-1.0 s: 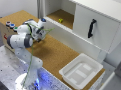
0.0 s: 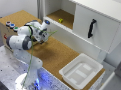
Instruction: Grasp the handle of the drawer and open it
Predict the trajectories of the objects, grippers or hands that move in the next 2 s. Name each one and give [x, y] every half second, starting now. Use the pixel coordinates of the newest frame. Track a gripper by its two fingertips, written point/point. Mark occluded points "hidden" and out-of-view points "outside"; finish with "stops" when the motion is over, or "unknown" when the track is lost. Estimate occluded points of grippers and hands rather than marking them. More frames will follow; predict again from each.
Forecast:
wooden drawer with black handle: [32, 40] [33, 40] [34, 41] [35, 42] [36, 42]
gripper: [40, 39]/[39, 38] [42, 40]/[41, 38] [43, 40]/[42, 39] [44, 41]/[43, 40] [45, 42]/[44, 40]

